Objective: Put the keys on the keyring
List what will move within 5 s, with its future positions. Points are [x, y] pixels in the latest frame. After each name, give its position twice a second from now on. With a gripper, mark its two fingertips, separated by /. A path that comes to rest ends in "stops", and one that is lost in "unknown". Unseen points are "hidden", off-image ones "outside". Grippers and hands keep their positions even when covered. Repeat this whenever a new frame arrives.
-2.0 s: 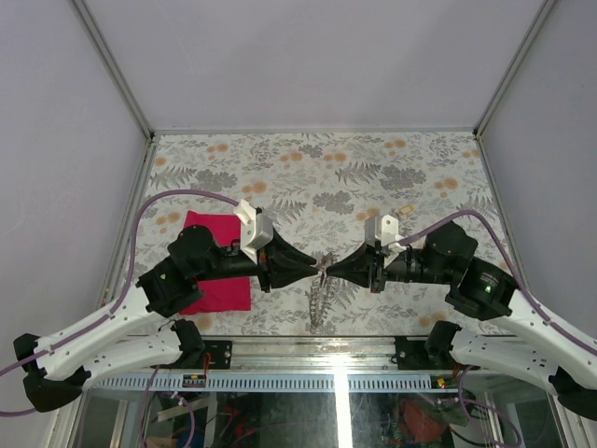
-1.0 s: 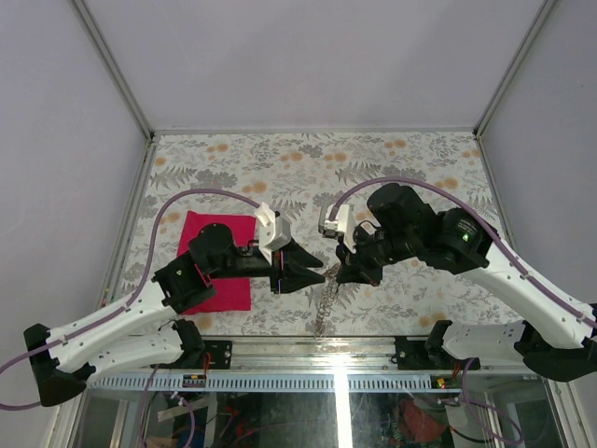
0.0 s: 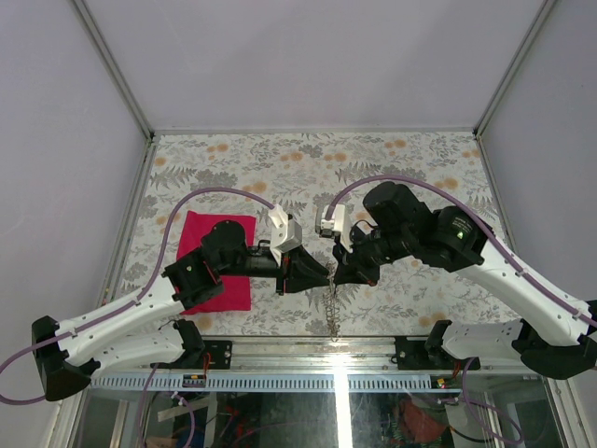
large metal keyring with clips: [331, 301] [328, 296] [325, 290] [324, 286] [321, 284] stops
robot's left gripper: [331, 275]/[331, 281] [331, 278]/[331, 278] [324, 268]/[324, 269] [321, 262]/[321, 262] stops
robot's right gripper: [335, 281]/[335, 281] [333, 279]/[333, 279] [338, 265]/[343, 254] [330, 257]/[336, 249] [326, 256]/[329, 253] [326, 258]/[326, 258] [328, 259]/[328, 258] [324, 260]/[331, 252] [322, 265]/[324, 263] stops

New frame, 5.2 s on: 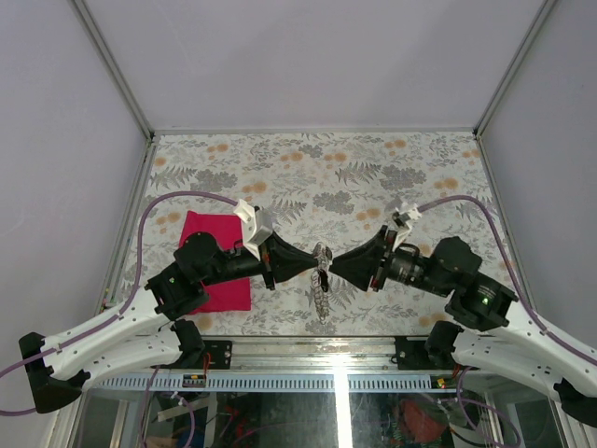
large metal keyring with clips: [321, 282] [319, 284] [317, 286] [323, 290] [330, 292] [337, 295] [335, 296] [331, 296] [326, 297] [319, 290] [320, 288]
robot's left gripper: [319, 260]/[319, 261] [320, 263]/[321, 263] [321, 264]/[321, 264] [320, 267]/[320, 267] [320, 263]/[321, 270] [327, 263]/[328, 274] [331, 267]/[332, 279] [334, 272]/[334, 281] [335, 277]/[335, 278] [326, 270]/[326, 270] [322, 264]/[322, 264]
robot's right gripper: [330, 266]/[333, 260] [324, 269]/[326, 259] [321, 269]/[322, 264] [320, 270]/[320, 270] [330, 273]/[330, 273] [340, 278]/[340, 278] [339, 280]/[339, 280] [338, 281]/[338, 281] [337, 279]/[337, 279] [341, 269]/[344, 258] [330, 261]/[336, 253]

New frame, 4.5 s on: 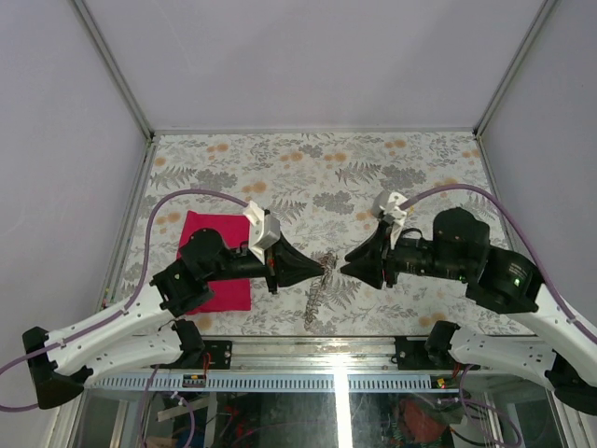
large metal keyring with clips: [319, 289] [320, 287] [321, 286] [322, 285] [319, 285] [318, 287] [317, 291] [317, 296] [319, 298] [322, 298] [335, 296]
robot's right gripper: [341, 268]/[345, 258] [329, 261]/[335, 253] [326, 259]/[328, 255] [326, 259]/[326, 259] [323, 262]/[323, 262] [340, 266]/[345, 255] [329, 276]/[331, 263] [324, 276]/[324, 272] [322, 275]/[322, 275] [333, 279]/[333, 279] [343, 277]/[343, 277]

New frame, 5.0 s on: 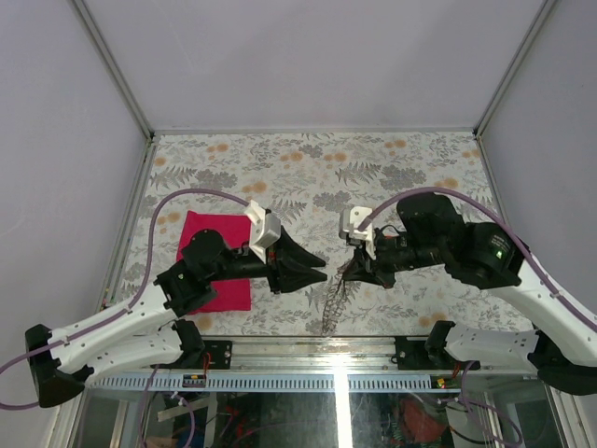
large metal keyring with clips: [336, 296] [342, 300] [337, 298] [334, 299] [332, 299] [324, 294] [323, 291] [332, 289] [331, 282] [327, 275] [328, 271]
robot's left gripper: [327, 264]/[328, 275] [334, 268]/[335, 279] [337, 275]/[337, 275] [337, 273]/[337, 279] [337, 276]/[337, 276] [325, 270]/[325, 270] [323, 269]/[323, 269] [329, 270]/[329, 270] [330, 260]/[330, 261] [330, 251]/[330, 251] [328, 247]/[328, 247]
robot's right gripper: [343, 276]/[343, 276] [342, 277]/[342, 277] [339, 278]/[339, 278] [337, 276]/[337, 276] [337, 276]/[337, 276] [343, 268]/[347, 256] [334, 272]/[338, 259] [343, 267]/[347, 251] [339, 272]/[344, 258] [341, 269]/[349, 255] [326, 271]/[338, 254]

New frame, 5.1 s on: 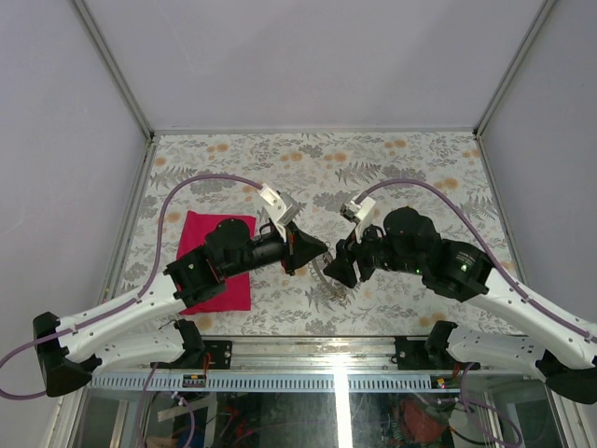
large metal keyring with clips: [328, 270] [326, 262] [321, 249] [317, 234] [316, 211] [328, 190] [333, 188] [333, 188] [332, 190] [331, 192] [334, 205]
key with red tag: hidden hidden [307, 231] [308, 227] [314, 214] [321, 196] [328, 194] [328, 198] [328, 203] hidden hidden
robot's left gripper: [328, 246]/[328, 246] [326, 243]/[327, 245] [306, 227]/[317, 241] [303, 229]/[310, 240] [307, 221]/[313, 235] [327, 207]/[334, 221] [333, 202]/[340, 216] [334, 198]/[341, 211] [339, 194]/[345, 205] [342, 198]/[342, 199] [340, 202]/[340, 203]
robot's right gripper: [324, 270]/[336, 254] [328, 261]/[328, 261] [333, 261]/[333, 261] [329, 241]/[329, 241] [332, 223]/[332, 223] [341, 203]/[341, 203] [345, 203]/[345, 203] [345, 206]/[345, 206] [344, 208]/[344, 208] [343, 209]/[343, 209] [342, 222]/[350, 210]

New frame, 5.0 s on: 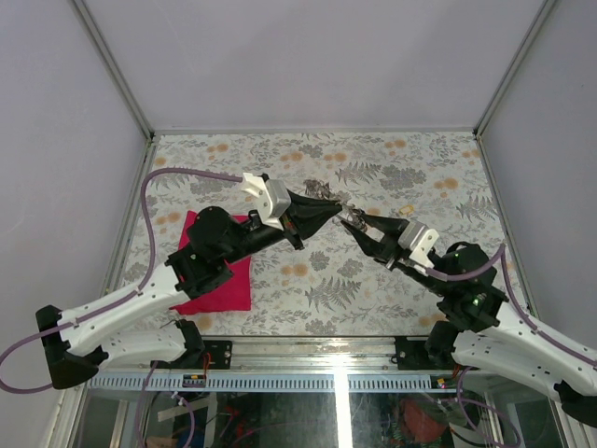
large metal keyring with clips: [335, 203] [327, 223] [327, 252] [326, 265] [325, 268] [324, 271] [323, 268] [320, 288] [327, 304] [325, 301] [324, 294]
robot's left gripper: [340, 201]/[341, 202] [330, 218]/[330, 218] [332, 252]/[332, 253] [325, 264]/[325, 265] [324, 267]/[324, 268] [322, 267]/[322, 268] [321, 267]/[321, 270] [308, 254]/[311, 270] [322, 262]/[323, 272] [327, 268]/[327, 273] [327, 272]/[328, 276]
robot's right gripper: [342, 220]/[349, 210] [358, 248]/[367, 228] [342, 272]/[343, 255] [332, 277]/[333, 260] [326, 272]/[327, 261] [324, 270]/[324, 266] [323, 267]/[323, 267] [327, 273]/[327, 273] stops

